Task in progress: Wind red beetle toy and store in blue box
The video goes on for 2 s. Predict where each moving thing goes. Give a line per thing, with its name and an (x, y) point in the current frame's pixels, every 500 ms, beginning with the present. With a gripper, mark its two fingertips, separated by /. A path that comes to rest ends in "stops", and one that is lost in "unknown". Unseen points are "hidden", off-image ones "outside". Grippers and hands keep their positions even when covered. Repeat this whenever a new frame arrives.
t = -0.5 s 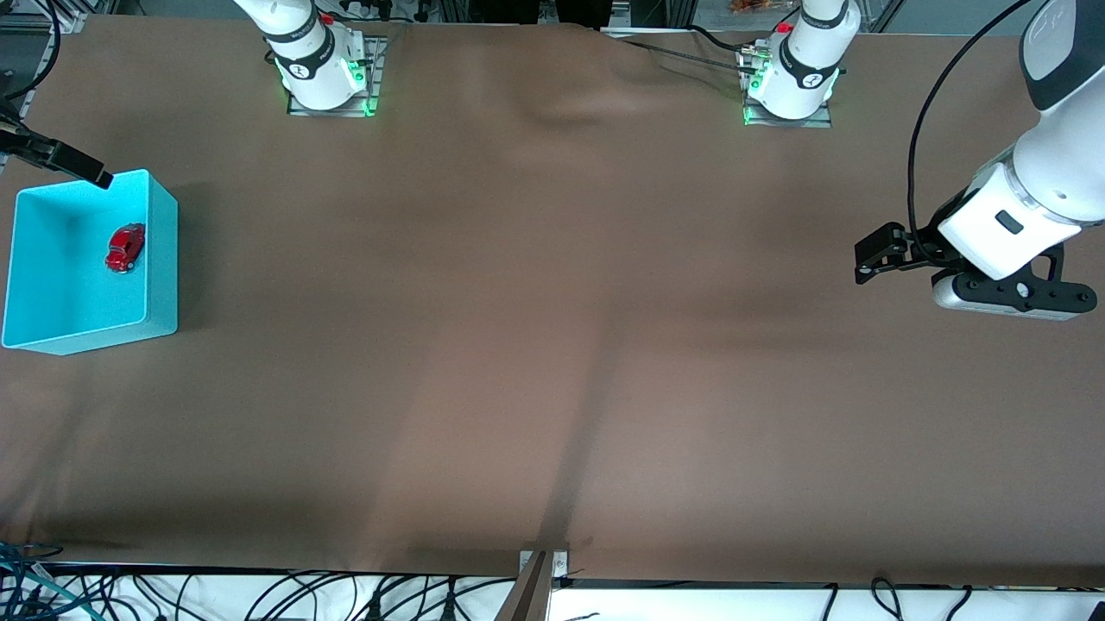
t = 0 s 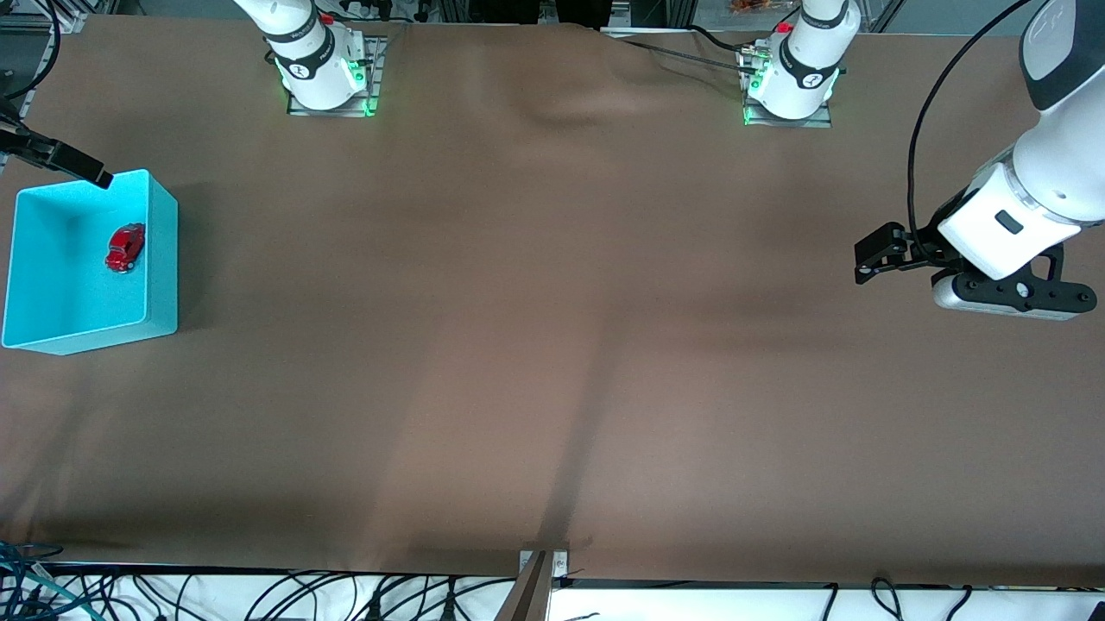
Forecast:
left gripper: (109, 181)/(102, 173) (110, 181)/(104, 173) (110, 181)/(104, 173) (199, 210)/(199, 188) (183, 212)/(183, 189)

